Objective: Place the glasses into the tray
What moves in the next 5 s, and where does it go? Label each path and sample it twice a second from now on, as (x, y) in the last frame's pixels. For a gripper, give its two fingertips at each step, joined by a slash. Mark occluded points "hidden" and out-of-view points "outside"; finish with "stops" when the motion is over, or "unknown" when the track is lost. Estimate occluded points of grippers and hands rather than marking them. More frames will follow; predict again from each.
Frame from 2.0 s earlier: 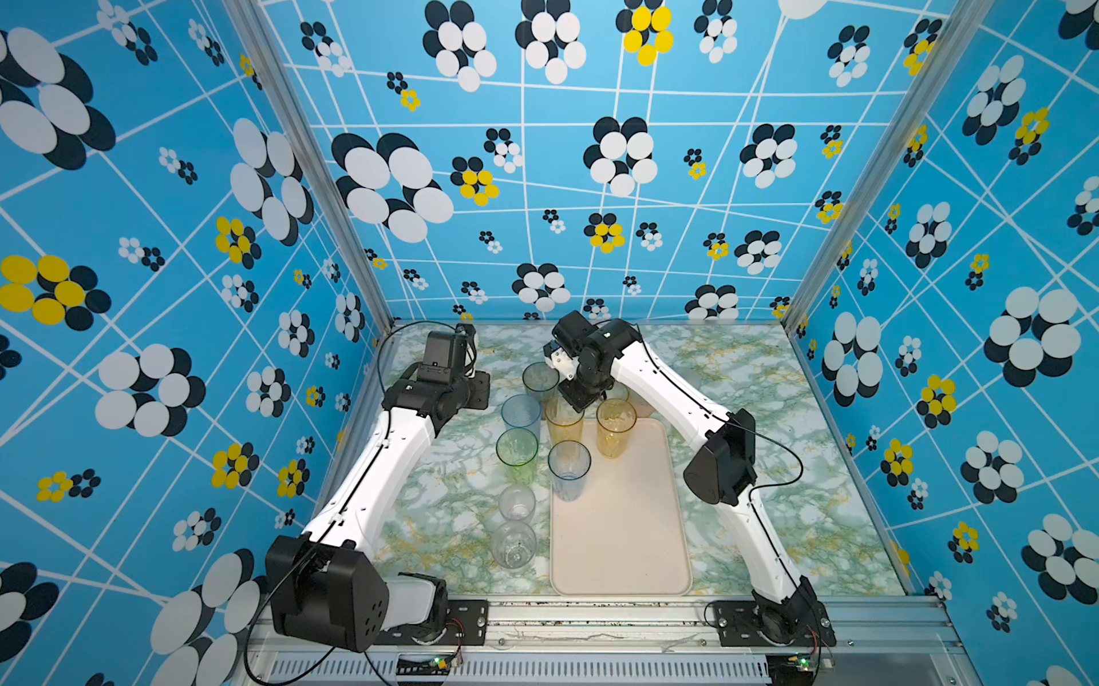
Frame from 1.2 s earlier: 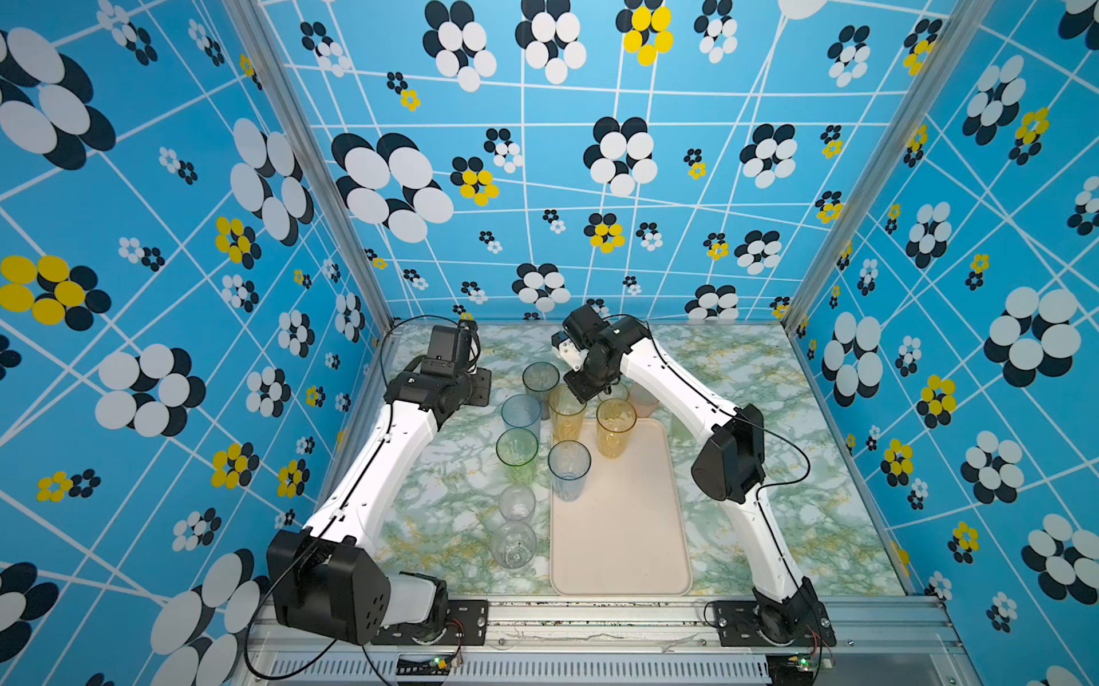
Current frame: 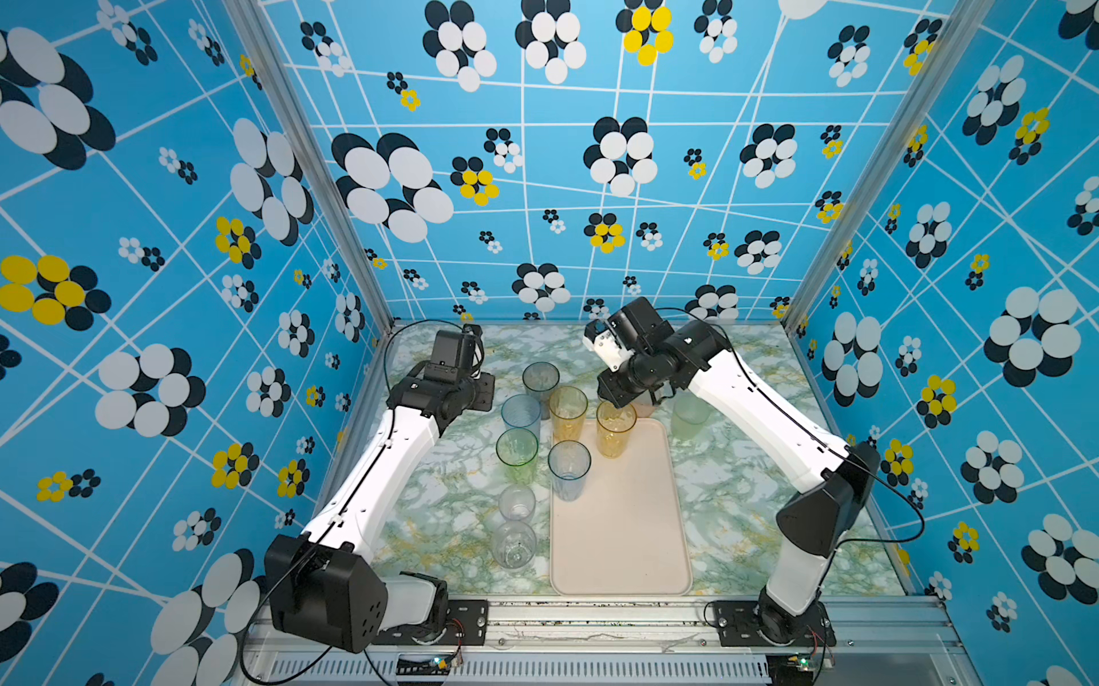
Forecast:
robot's left gripper: (471, 385)/(485, 386) (473, 383)/(487, 385) (471, 383)/(485, 385) (470, 381)/(484, 382) (470, 381)/(484, 382) (470, 381)/(484, 382) (470, 381)/(484, 382) (470, 381)/(484, 382) (472, 384)/(486, 386) (483, 408)/(497, 410) (494, 430)/(506, 431)
robot's right gripper: (600, 395)/(609, 388) (585, 446)/(594, 439) (577, 448)/(585, 442) (578, 448)/(583, 444) (581, 446)/(583, 444) (582, 441)/(584, 439) (581, 437)/(584, 435) (579, 440)/(585, 436) (581, 430)/(590, 425) (625, 412)/(640, 406) (634, 416)/(648, 411)

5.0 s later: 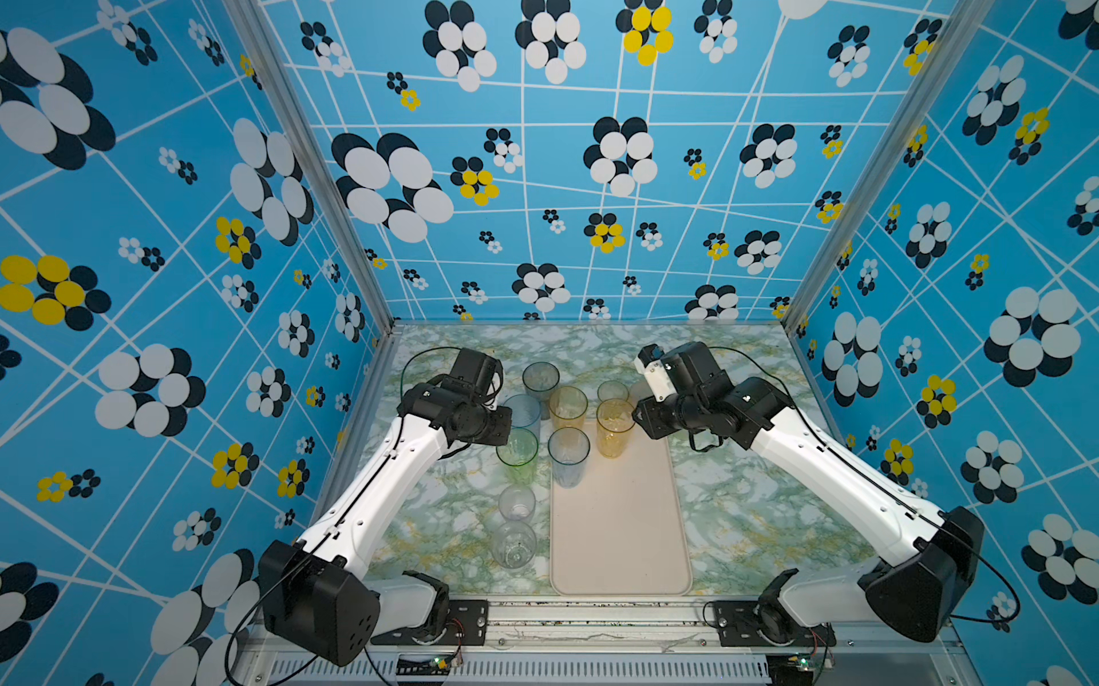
green glass: (519, 456) (519, 456) (519, 456) (519, 456) (519, 456) (518, 453) (517, 448) (523, 458) (549, 490) (575, 504) (572, 497)
robot's left gripper: (494, 430)/(506, 431) (495, 443)/(505, 444) (497, 445)/(505, 446) (499, 446)/(502, 447) (498, 446)/(499, 447) (497, 443)/(498, 443) (494, 436)/(495, 437) (482, 432)/(484, 433) (529, 476)/(531, 477) (559, 487)/(560, 488) (556, 477)/(557, 478)

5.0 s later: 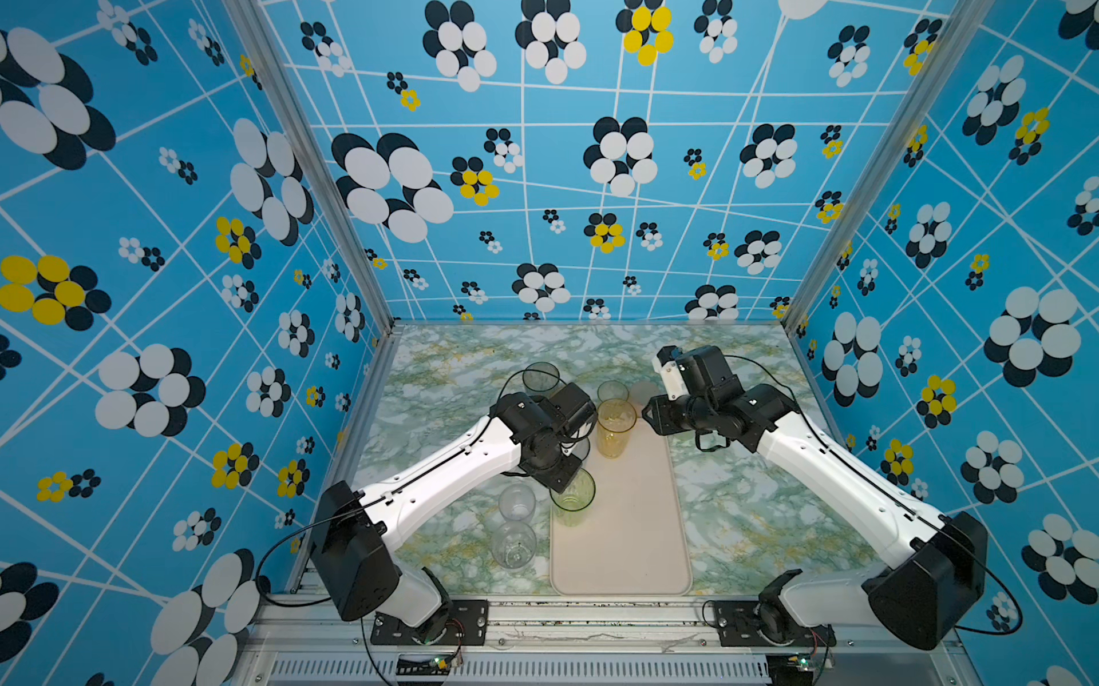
robot's left gripper: (556, 477)/(557, 478) (555, 477)/(556, 477) (553, 476)/(557, 480) (552, 475)/(560, 480) (541, 457)/(550, 463) (485, 421)/(496, 422) stops
robot's right gripper: (643, 414)/(658, 411) (640, 417)/(655, 415) (638, 418)/(653, 416) (638, 418)/(652, 415) (637, 413)/(652, 410) (635, 415)/(649, 412) (632, 413)/(642, 410) (631, 410)/(638, 408) (631, 411)/(634, 410) (629, 403)/(630, 403) (624, 398)/(625, 397)

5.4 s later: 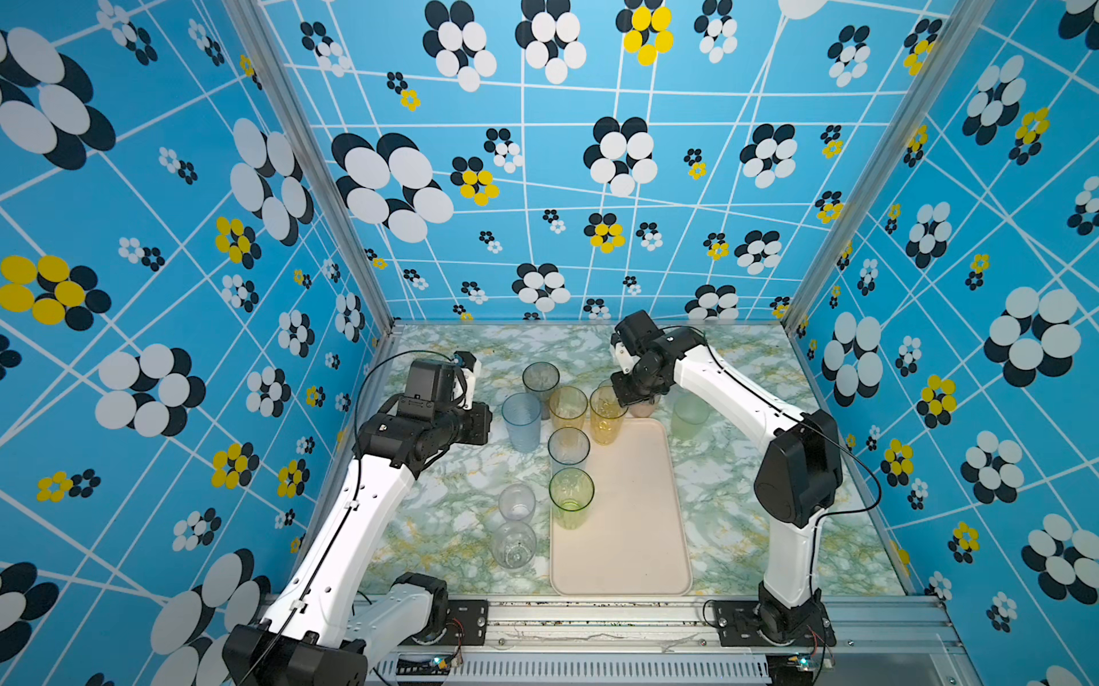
blue glass: (522, 422) (522, 422) (522, 422) (522, 422) (522, 422) (522, 422) (522, 422) (521, 420) (509, 404) (535, 392) (599, 411)
robot's left gripper: (481, 416)/(491, 417) (481, 416)/(491, 417) (482, 418)/(492, 419) (494, 405)/(502, 405) (503, 400)/(510, 401) (502, 403)/(508, 404) (505, 406)/(510, 407) (504, 408)/(506, 409) (489, 400)/(491, 401) (503, 369)/(504, 370) (587, 395)/(589, 396)
robot's right gripper: (624, 398)/(626, 397) (621, 398)/(628, 396) (623, 389)/(638, 385) (637, 390)/(655, 385) (640, 397)/(659, 392) (642, 398)/(660, 394) (643, 400)/(661, 395) (644, 400)/(662, 396) (647, 406)/(665, 402) (665, 402)/(684, 400) (685, 400)/(705, 399)

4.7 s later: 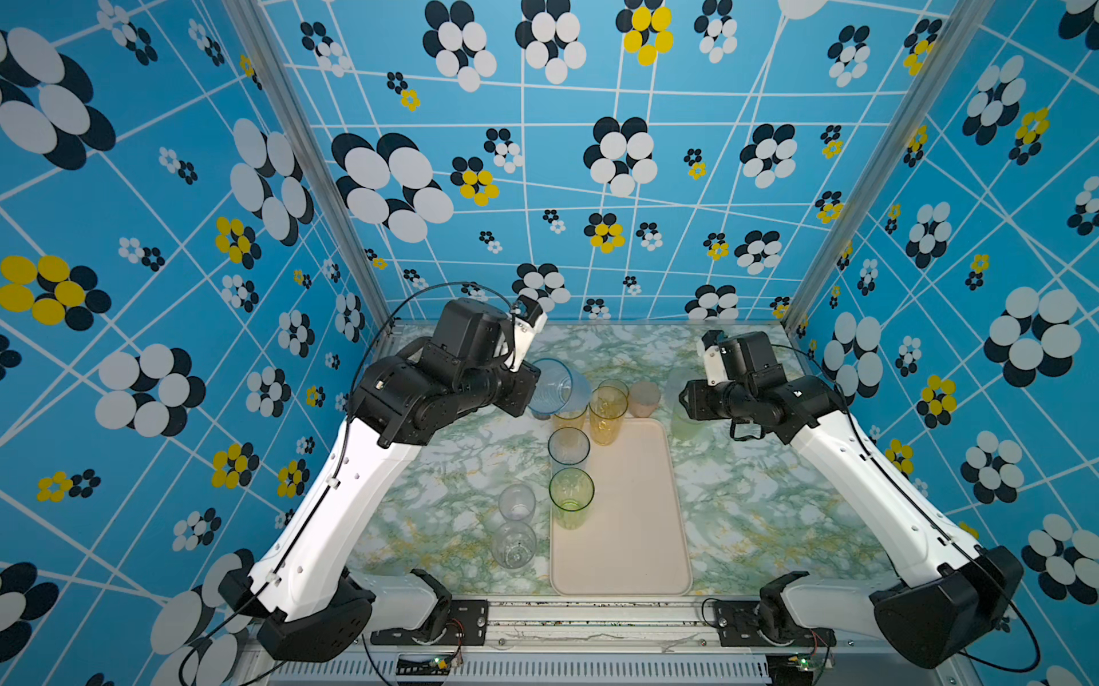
blue glass: (556, 389) (608, 424) (615, 442) (615, 448) stops
robot's left gripper: (533, 373)/(534, 373) (599, 406)/(600, 407) (606, 420)/(607, 421) (605, 422)/(606, 423) (605, 425)/(606, 426) (604, 428)/(605, 429) (602, 429)/(603, 430) (601, 429)/(602, 430) (600, 429)/(603, 432) (600, 430)/(604, 434) (599, 417)/(603, 422)

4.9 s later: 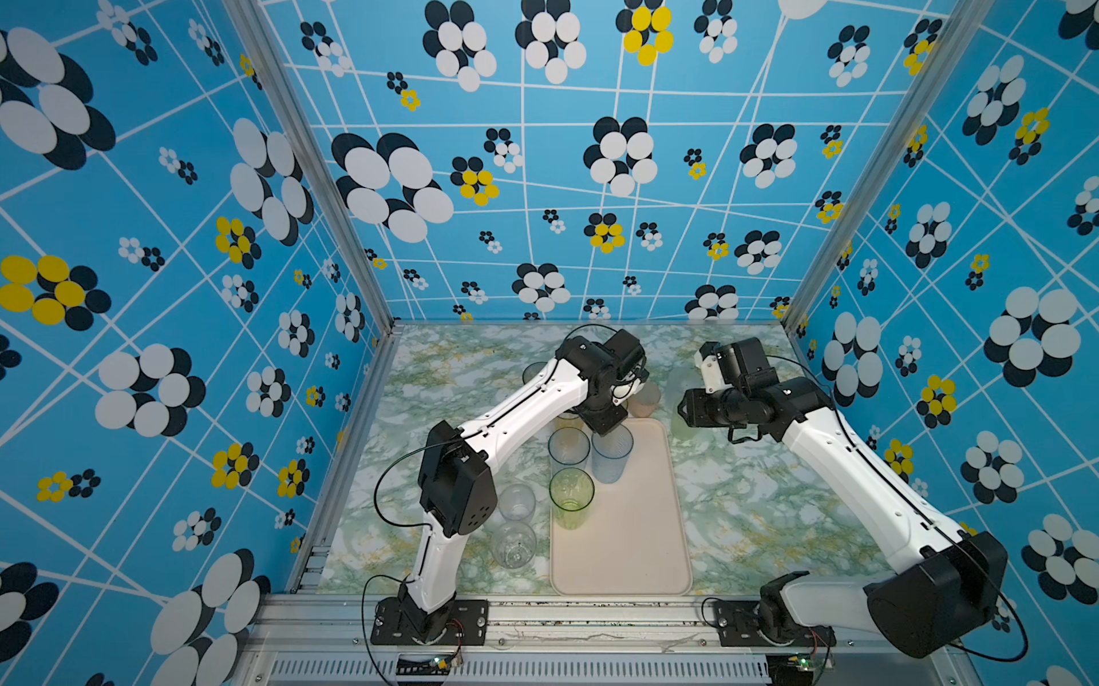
dark grey glass: (541, 389) (541, 389) (541, 389) (541, 389) (541, 389) (541, 389) (541, 389) (541, 389) (537, 387) (531, 379) (525, 348)
robot's left gripper: (599, 422)/(604, 427) (564, 380)/(570, 385) (481, 389)/(490, 390) (475, 389)/(483, 389) stops
robot's right gripper: (679, 410)/(699, 410) (674, 396)/(694, 396) (612, 359)/(630, 355) (567, 343)/(584, 338) (553, 364)/(568, 359) (555, 365)/(567, 362) (551, 372)/(562, 369) (553, 372)/(560, 370) (552, 370)/(555, 369) (546, 364)/(548, 363) (548, 324)/(549, 324)

